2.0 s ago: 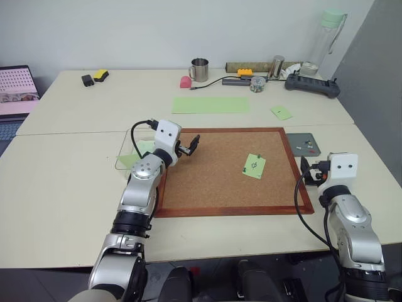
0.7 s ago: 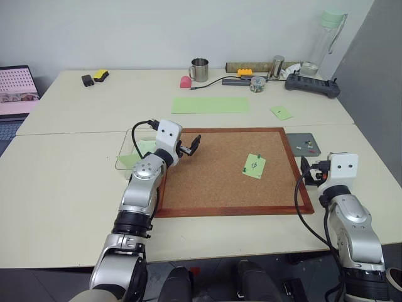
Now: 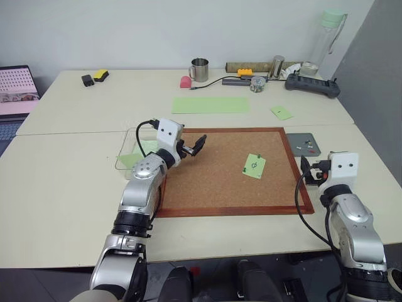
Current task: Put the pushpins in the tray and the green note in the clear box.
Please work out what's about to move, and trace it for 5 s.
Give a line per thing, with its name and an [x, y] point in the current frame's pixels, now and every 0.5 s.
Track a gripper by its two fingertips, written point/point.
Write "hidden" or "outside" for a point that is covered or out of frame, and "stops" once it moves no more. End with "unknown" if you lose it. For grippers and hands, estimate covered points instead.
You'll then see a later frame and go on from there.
left gripper: [206, 135]/[183, 126] [219, 155]/[202, 140] [225, 174]/[213, 158] [225, 171]/[222, 166] [225, 181]/[225, 180] stops
right gripper: [302, 155]/[330, 152] [273, 151]/[296, 140] [261, 154]/[283, 142] [256, 154]/[276, 145] [252, 157]/[271, 147] [249, 155]/[264, 148] [252, 152]/[259, 149] [256, 150]/[258, 149] [257, 146]/[259, 144] [270, 141]/[272, 139] [287, 137]/[290, 136]

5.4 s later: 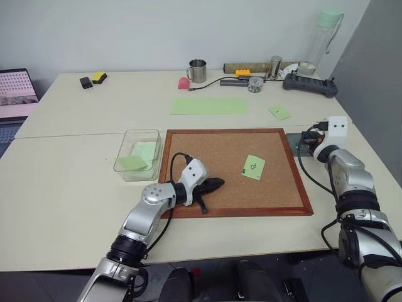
right gripper: [301, 134]/[304, 133] [278, 150]/[290, 144] [253, 172]/[267, 161] [247, 179]/[258, 169] [252, 174]/[256, 170] [257, 165]/[259, 164] [252, 171]/[260, 164] [249, 177]/[257, 170] [253, 172]/[256, 170] [265, 157]/[266, 155] [283, 147]/[285, 145]

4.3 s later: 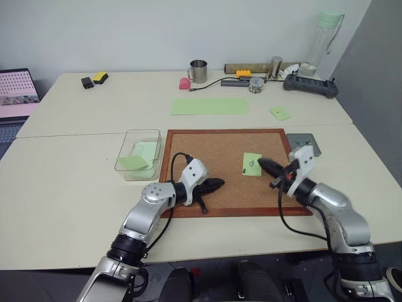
green note with a drawn symbol: [252, 165] [252, 165] [252, 165] [252, 165] [252, 165] [252, 165] [254, 158] [256, 150] [262, 147] [259, 146] [242, 150]
dark green pushpin: [244, 170] [244, 170] [244, 170] [244, 170] [244, 170] [244, 170] hidden hidden hidden [250, 161] [233, 166]
left gripper: [225, 182]/[224, 181] [225, 182]/[224, 181] [224, 182]/[224, 181] [224, 182]/[224, 181] [224, 182]/[223, 181] [224, 182]/[223, 181] [224, 182]/[223, 181] [224, 182]/[223, 181] [230, 170]/[225, 169] [241, 154]/[229, 152] [242, 151]/[231, 150]
right gripper: [258, 160]/[259, 159] [276, 151]/[277, 149] [294, 141]/[296, 140] [292, 135]/[301, 133] [262, 153]/[272, 148] [232, 171]/[242, 162] [237, 162]/[242, 158] [241, 153]/[243, 151] [247, 156]/[249, 154] [245, 163]/[246, 160] [228, 168]/[229, 164]

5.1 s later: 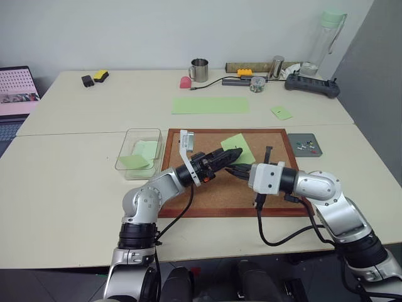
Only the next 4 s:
green note with a drawn symbol: [239, 151] [234, 149] [230, 147] [245, 147] [259, 164] [242, 147] [177, 133] [135, 135] [144, 147]
dark green pushpin: [230, 167] hidden hidden hidden hidden [301, 143] hidden hidden hidden
left gripper: [242, 150]/[231, 150] [237, 148]/[229, 148] [231, 146]/[227, 145] [245, 148]/[244, 147] [258, 165]/[256, 164] [242, 150]/[241, 149] [178, 135]/[177, 135] [136, 134]/[132, 134] [134, 136]/[123, 137]
right gripper: [225, 169]/[226, 165] [235, 156]/[237, 153] [246, 143]/[247, 141] [296, 121]/[298, 120] [303, 135]/[305, 133] [299, 127]/[312, 121] [271, 137]/[287, 123] [251, 145]/[265, 128] [249, 145]/[263, 128]

